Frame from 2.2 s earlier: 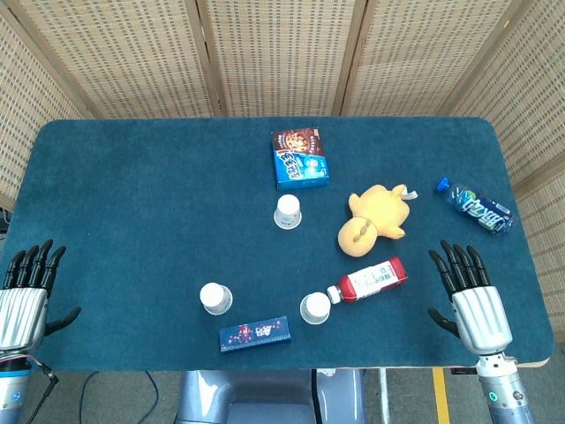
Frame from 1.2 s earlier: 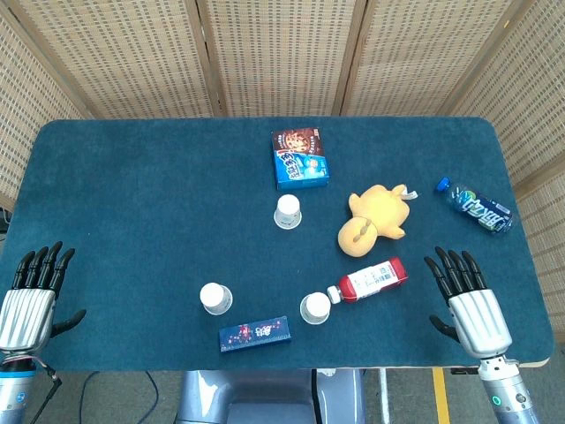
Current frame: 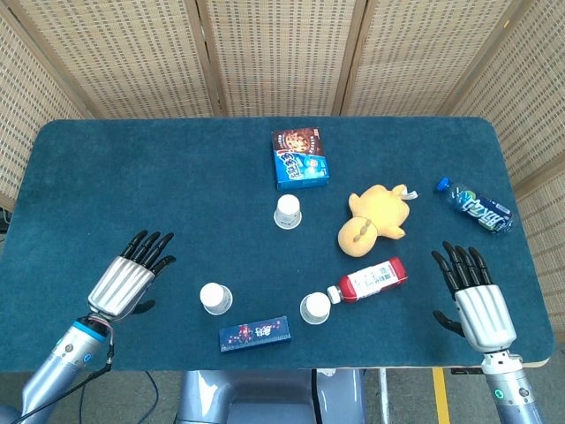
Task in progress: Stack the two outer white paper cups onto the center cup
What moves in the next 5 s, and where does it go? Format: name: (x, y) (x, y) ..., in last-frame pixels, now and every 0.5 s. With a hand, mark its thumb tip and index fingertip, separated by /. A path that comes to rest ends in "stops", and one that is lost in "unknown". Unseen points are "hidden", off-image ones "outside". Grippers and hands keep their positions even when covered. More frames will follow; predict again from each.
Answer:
white paper cup: (215, 298) (215, 298) (215, 298) (215, 298) (219, 282) (232, 243) (261, 212) (290, 204) (289, 207) stops
left robot hand: (154, 302)/(175, 259) (179, 305)/(200, 266) (195, 308)/(217, 270) (203, 309)/(224, 275) (206, 294)/(225, 258) (218, 255)/(235, 217) (249, 224)/(264, 185) (279, 214)/(298, 176) (281, 215)/(301, 177) (272, 218)/(293, 173) (206, 248)/(220, 198)
right robot hand: (433, 312)/(433, 252) (436, 310)/(437, 250) (439, 308)/(441, 248) (441, 307)/(445, 246) (444, 305)/(449, 243) (448, 301)/(455, 239) (455, 296)/(465, 235) (460, 292)/(474, 231) (461, 291)/(477, 230) (460, 292)/(475, 231) (453, 295)/(465, 234)

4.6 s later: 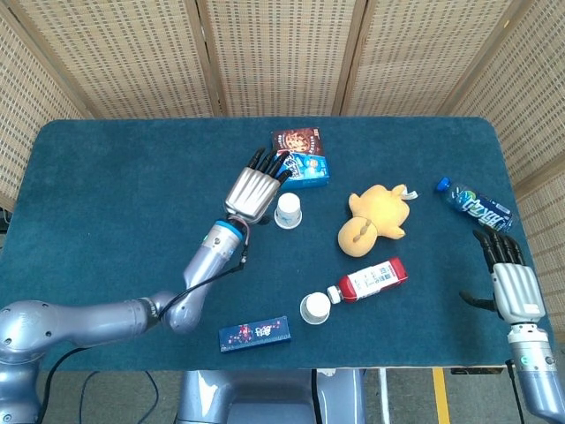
white paper cup: (315, 308) (315, 308) (315, 308) (315, 308) (315, 308) (315, 308) (315, 308) (313, 298) (307, 278) (289, 236) (286, 215)
left robot hand: (269, 218)/(291, 172) (190, 255)/(202, 205) (125, 292)/(127, 239) (108, 302)/(106, 248) (105, 303)/(102, 249) (105, 303)/(102, 249) (105, 304)/(102, 249) (105, 303)/(101, 249) (103, 302)/(99, 248) (101, 297)/(96, 243) (99, 294)/(94, 240)
right robot hand: (460, 292)/(474, 231) (452, 295)/(462, 234) (441, 299)/(444, 246) (384, 322)/(372, 273) (343, 327)/(325, 283) (329, 327)/(313, 286) (326, 323)/(311, 285) (324, 314)/(311, 276) (318, 294)/(307, 257) (299, 252)/(290, 214) (293, 229)/(286, 193)

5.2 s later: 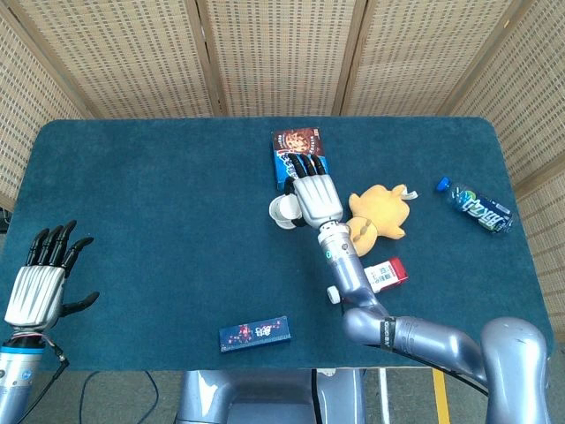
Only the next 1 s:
right robot hand: (292, 221)/(286, 185) (297, 217)/(287, 177) (313, 226)/(303, 181)

